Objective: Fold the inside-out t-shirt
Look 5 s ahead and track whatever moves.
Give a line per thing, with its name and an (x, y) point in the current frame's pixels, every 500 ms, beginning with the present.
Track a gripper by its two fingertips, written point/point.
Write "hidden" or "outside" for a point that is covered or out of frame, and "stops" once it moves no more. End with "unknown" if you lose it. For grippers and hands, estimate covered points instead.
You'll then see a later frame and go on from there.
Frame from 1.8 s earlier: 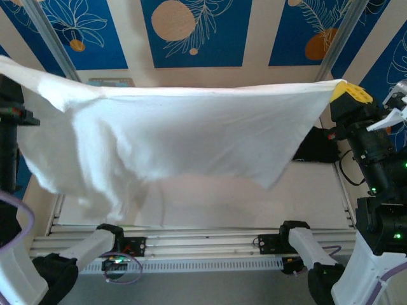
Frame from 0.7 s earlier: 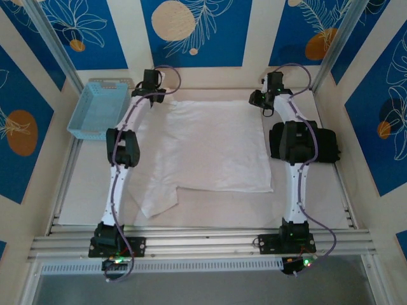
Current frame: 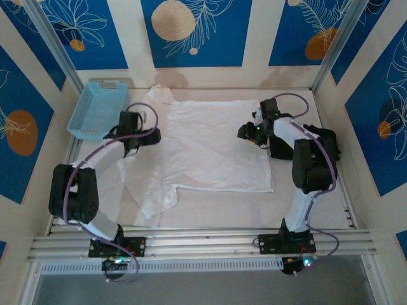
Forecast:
white t-shirt: (192, 148) (192, 148) (192, 148) (191, 148) (190, 147) (189, 146) (189, 145) (191, 141) (192, 136) (192, 132) (192, 132)
robot's left gripper: (142, 133)/(157, 132) (138, 153)/(153, 149) (135, 177)/(151, 172) (135, 198)/(154, 195) (142, 211)/(160, 211) (140, 212)/(152, 213) (145, 209)/(145, 209) (138, 192)/(138, 192) (136, 163)/(136, 163) (140, 137)/(140, 137) (136, 139)/(149, 137)
robot's right gripper: (243, 136)/(252, 140) (259, 160)/(269, 165) (269, 181)/(280, 188) (275, 182)/(275, 183) (275, 164)/(275, 164) (274, 164)/(274, 164) (277, 164)/(277, 164) (279, 160)/(279, 160) (276, 155)/(277, 156) (270, 137)/(271, 138) (259, 137)/(266, 141)

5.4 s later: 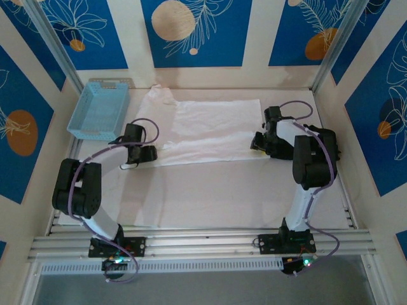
white t-shirt: (192, 132) (196, 144) stops
robot's left gripper: (141, 155)/(154, 153) (140, 173)/(153, 170) (129, 165)/(142, 159) (128, 165)/(140, 159) (126, 156)/(139, 150) (136, 138)/(147, 134) (147, 135)/(154, 134) (151, 133)/(151, 133) (147, 127)/(153, 125) (136, 138)/(146, 134) (131, 155)/(142, 150)
robot's right gripper: (258, 149)/(266, 151) (268, 170)/(276, 173) (202, 147)/(212, 145) (164, 148)/(173, 145) (168, 150)/(176, 147) (175, 154)/(176, 153) (177, 149)/(178, 149) (181, 146)/(182, 146) (185, 142)/(191, 142) (163, 140)/(172, 138) (165, 150)/(173, 149)

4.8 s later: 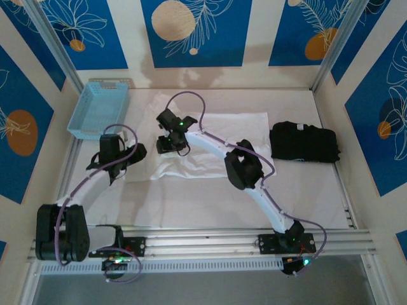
white t-shirt: (196, 144) (196, 144) (196, 144) (196, 144) (196, 144) (196, 146) (196, 154) (196, 159) stops
robot's left gripper: (132, 151)/(143, 147) (131, 161)/(142, 156) (133, 172)/(144, 167) (132, 171)/(143, 166) (133, 160)/(144, 155) (137, 167)/(148, 161) (129, 181)/(139, 174) (126, 157)/(136, 149) (135, 139)/(145, 133) (138, 139)/(147, 132) (139, 128)/(149, 121)
robot's right gripper: (163, 148)/(172, 146) (170, 150)/(171, 150) (175, 138)/(175, 138) (186, 127)/(191, 128) (232, 142)/(243, 144) (252, 162)/(264, 168) (255, 177)/(265, 184) (258, 141)/(270, 147) (262, 119)/(273, 124) (262, 126)/(273, 130) (265, 126)/(268, 127)

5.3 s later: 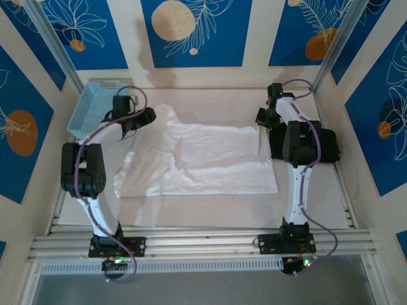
white t-shirt: (196, 158) (195, 158) (195, 158) (195, 158) (195, 157) (194, 157) (194, 157) (195, 164) stops
robot's left gripper: (144, 118)/(155, 113) (151, 102)/(163, 102) (158, 102)/(167, 104) (153, 103)/(161, 106) (158, 108)/(160, 109) (156, 104)/(157, 104) (150, 98)/(150, 98) (141, 123)/(141, 123) (130, 149)/(140, 148) (152, 127)/(164, 127) (164, 138)/(171, 138)
robot's right gripper: (264, 126)/(265, 126) (262, 121)/(262, 122) (259, 118)/(260, 119) (257, 120)/(258, 120) (256, 119)/(257, 119) (258, 116)/(259, 116) (265, 115)/(265, 115) (269, 133)/(269, 133) (269, 153)/(276, 156) (240, 143)/(250, 144) (239, 143)/(249, 144)

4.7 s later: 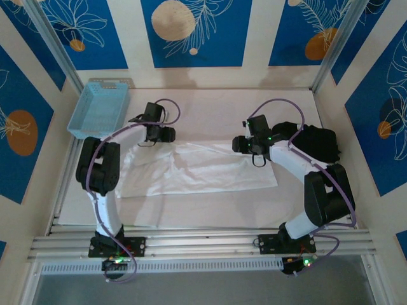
robot's left gripper: (163, 134)/(173, 134) (167, 139)/(168, 139) (164, 165)/(172, 166) (128, 149)/(140, 145) (128, 149)/(137, 145) (133, 146)/(134, 146) (127, 161)/(134, 158) (132, 163)/(143, 158) (122, 160)/(143, 153) (128, 161)/(147, 155) (144, 164)/(148, 162)
robot's right gripper: (239, 143)/(249, 144) (239, 143)/(249, 144) (240, 144)/(250, 145) (190, 140)/(200, 137) (160, 148)/(169, 144) (166, 146)/(166, 145) (176, 160)/(179, 158) (180, 166)/(188, 163) (176, 166)/(181, 165) stops

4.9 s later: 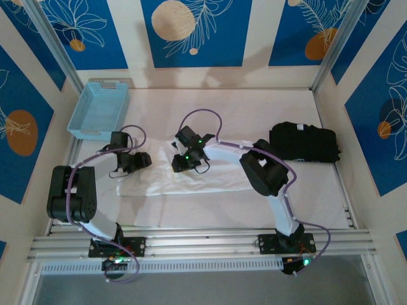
white t-shirt: (194, 166) (192, 165) (164, 159) (180, 159) (180, 159) (180, 159) (180, 158) (181, 158) (181, 158) (181, 157) (184, 156)
robot's left gripper: (141, 164)/(150, 160) (145, 160)/(145, 160) (113, 140)/(113, 140) (191, 141)/(199, 142) (168, 147)/(183, 147) (167, 168)/(180, 166) (198, 167)/(207, 168) (191, 153)/(202, 154) (156, 154)/(169, 152) (156, 158)/(169, 157) (156, 163)/(169, 162)
robot's right gripper: (177, 167)/(182, 166) (187, 158)/(196, 156) (226, 157)/(236, 156) (237, 155)/(246, 156) (215, 153)/(226, 153) (186, 142)/(197, 139) (209, 134)/(215, 133) (222, 138)/(231, 138) (202, 138)/(211, 138) (206, 136)/(207, 135) (215, 130)/(216, 130)

